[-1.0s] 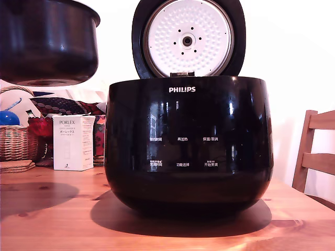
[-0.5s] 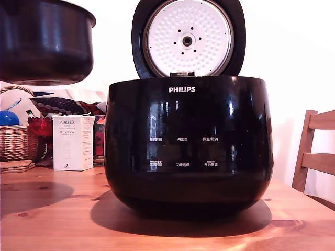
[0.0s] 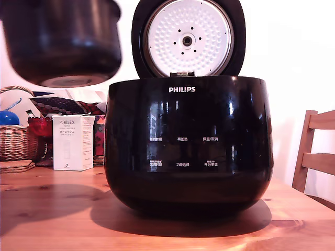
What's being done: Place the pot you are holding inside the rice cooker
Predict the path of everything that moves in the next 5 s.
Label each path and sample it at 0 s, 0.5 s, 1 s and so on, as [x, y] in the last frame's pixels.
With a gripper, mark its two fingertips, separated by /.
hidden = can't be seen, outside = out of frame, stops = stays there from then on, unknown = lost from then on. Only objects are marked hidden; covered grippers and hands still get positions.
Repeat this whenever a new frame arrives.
dark metal inner pot: [62, 37] [108, 25] [137, 20] [157, 29] [173, 47] [180, 59] [183, 67] [186, 81] [189, 97] [189, 100] [188, 102]
black two-finger gripper: [33, 6]/[38, 5] outside outside [135, 7]/[139, 6] [144, 27]/[148, 26] [148, 44]/[153, 42] [148, 52]/[152, 50] [150, 64]/[155, 63] [150, 77]/[156, 76] [149, 80]/[155, 79] [148, 80]/[155, 79]

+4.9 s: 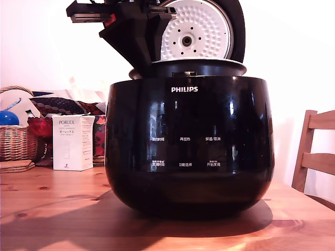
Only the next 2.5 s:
dark metal inner pot: [188, 100] [188, 106] [187, 111] stops
black two-finger gripper: [148, 81]/[154, 79] [147, 80]/[157, 79] [145, 79]/[155, 78] [140, 58]/[150, 56] [137, 59]/[144, 58] [90, 59]/[94, 58]

